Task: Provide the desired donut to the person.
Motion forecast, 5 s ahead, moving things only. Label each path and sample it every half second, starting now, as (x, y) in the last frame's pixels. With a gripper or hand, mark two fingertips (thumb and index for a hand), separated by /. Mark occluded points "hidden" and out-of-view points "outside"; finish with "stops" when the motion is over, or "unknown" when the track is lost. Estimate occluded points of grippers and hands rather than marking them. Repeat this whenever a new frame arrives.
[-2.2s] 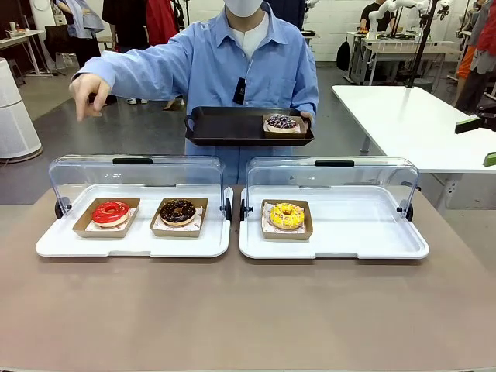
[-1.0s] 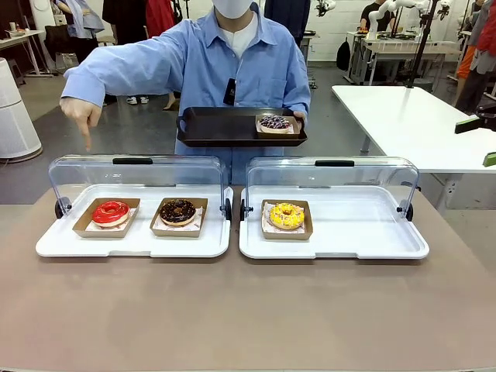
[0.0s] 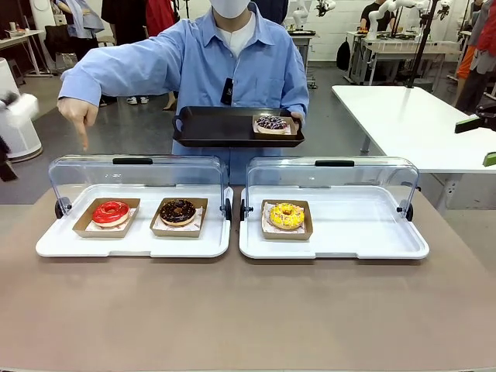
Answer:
hand on the left: (90, 124)/(85, 150) (97, 122)/(94, 146) (101, 122)/(98, 146) (101, 121)/(97, 145) (100, 121)/(96, 145) (99, 122)/(95, 145) (99, 122)/(95, 145) (99, 121)/(95, 145) (99, 120)/(95, 144) (99, 120)/(94, 136) (112, 119)/(107, 130)
hand on the right: (291, 113)/(296, 127) (298, 113)/(301, 127) stops
robot's left gripper: outside/(17, 185) (57, 235)/(73, 207) (67, 244)/(82, 214) (67, 244)/(82, 213) (62, 248)/(79, 219) (63, 242)/(80, 215) (68, 243)/(85, 218) (71, 247)/(87, 223) (74, 246)/(86, 228) (78, 242)/(85, 231) (81, 239)/(83, 236)

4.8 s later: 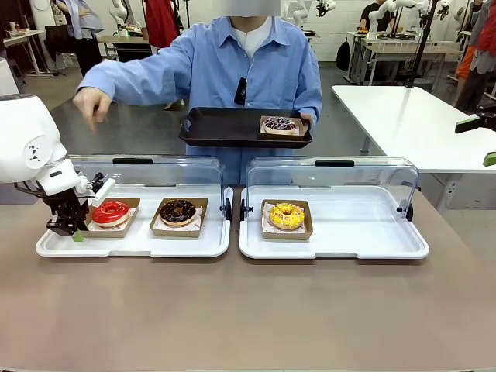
red glazed donut in paper box: (109, 216) (98, 222) (87, 228) (72, 224) (51, 183) (49, 168) (50, 169) (50, 169) (57, 162) (87, 126) (127, 93)
black serving tray: (246, 128) (245, 128) (244, 128) (243, 127) (242, 126) (241, 124) (237, 126) (233, 136) (228, 145) stops
white-drizzled sprinkle donut in paper box: (281, 128) (280, 128) (280, 127) (279, 127) (279, 125) (278, 123) (277, 125) (277, 136) (277, 144) stops
hand on the left: (99, 119)/(94, 131) (132, 118)/(126, 130) (165, 117)/(159, 128) (191, 115)/(184, 127) (190, 113)/(184, 124) (188, 112)/(181, 123) (181, 114)/(174, 126) (171, 123)/(163, 135) (162, 130)/(155, 143) (161, 130)/(153, 142) (158, 129)/(151, 142)
hand on the right: (301, 115)/(305, 129) (301, 115)/(304, 129) (301, 115)/(303, 129) (301, 114)/(303, 128) (301, 112)/(303, 126) (300, 110)/(304, 124) (302, 111)/(306, 126) (305, 120)/(309, 136) (307, 126)/(311, 143) (305, 125)/(309, 142) (303, 124)/(307, 142)
robot's left gripper: (81, 239)/(83, 236) (81, 236)/(81, 236) (67, 241)/(67, 240) (27, 238)/(27, 237) (0, 188)/(1, 188) (4, 184)/(4, 184) (4, 184)/(4, 184) (4, 184)/(4, 184) (4, 184)/(4, 184) (20, 151)/(20, 151) (95, 98)/(95, 98)

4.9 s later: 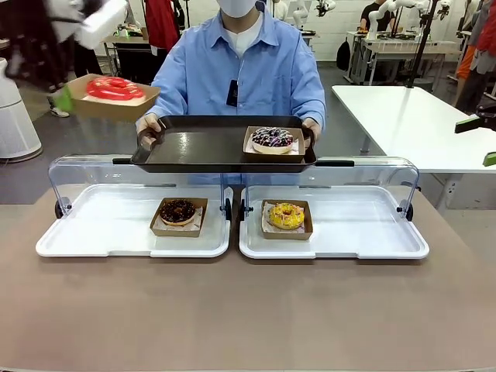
red glazed donut in paper box: (112, 97) (166, 88) (182, 101) (191, 118) (192, 128) (190, 136) (189, 136) (187, 136) (189, 134) (195, 128) (230, 120)
black serving tray: (225, 144) (224, 144) (223, 143) (222, 143) (220, 142) (220, 143) (219, 143) (217, 143) (220, 140) (227, 134) (260, 124)
white-drizzled sprinkle donut in paper box: (274, 143) (273, 143) (272, 143) (271, 143) (269, 142) (268, 143) (268, 142) (266, 142) (267, 138) (273, 131) (299, 120)
hand on the left: (160, 129)/(152, 142) (154, 126)/(150, 141) (152, 125)/(149, 140) (150, 126)/(148, 140) (149, 126)/(147, 140) (149, 127)/(147, 141) (148, 127)/(145, 142) (146, 128)/(143, 142) (149, 124)/(146, 139) (157, 117)/(155, 134) (193, 114)/(192, 129)
hand on the right: (304, 124)/(308, 142) (302, 124)/(307, 142) (302, 124)/(306, 141) (301, 124)/(305, 141) (300, 123)/(303, 140) (298, 124)/(302, 141) (298, 124)/(301, 141) (295, 124)/(299, 141) (295, 121)/(300, 138) (298, 115)/(303, 131) (314, 106)/(320, 119)
robot's left gripper: (75, 104)/(76, 104) (135, 86)/(135, 86) (152, 107)/(152, 107) (162, 124)/(162, 124) (165, 134)/(166, 134) (163, 142)/(168, 135) (159, 145)/(170, 130) (157, 145)/(172, 125) (127, 165)/(153, 144) (44, 202)/(78, 173) outside/(23, 180)

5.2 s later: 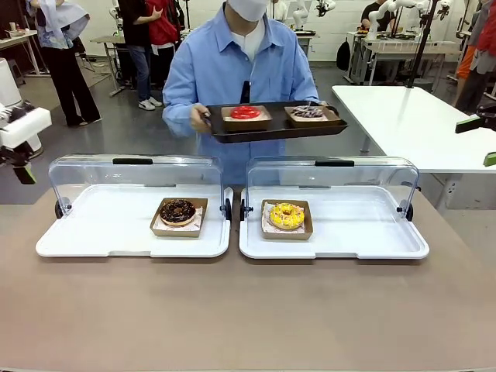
red glazed donut in paper box: (246, 118) (299, 113) (347, 111) (384, 110) (405, 119) (425, 128) (429, 135) stops
black serving tray: (274, 121) (317, 113) (355, 107) (385, 106) (403, 115) (421, 125) (424, 130) stops
white-drizzled sprinkle donut in paper box: (311, 116) (343, 105) (367, 97) (381, 95) (398, 104) (414, 113) (417, 119) stops
hand on the left: (208, 114)/(208, 128) (271, 114)/(276, 125) (330, 115)/(337, 123) (384, 118)/(388, 124) (410, 129)/(412, 135) (435, 139)/(436, 146) (438, 144)/(439, 151) stops
hand on the right: (321, 103)/(328, 114) (330, 94)/(338, 102) (339, 89)/(349, 94) (351, 88)/(362, 92) (369, 96)/(376, 102) (387, 105)/(391, 112) (392, 110)/(391, 117) stops
robot's left gripper: outside/(30, 185) outside/(23, 177) outside/(23, 178) outside/(23, 177) outside/(4, 142) outside/(0, 146) outside stops

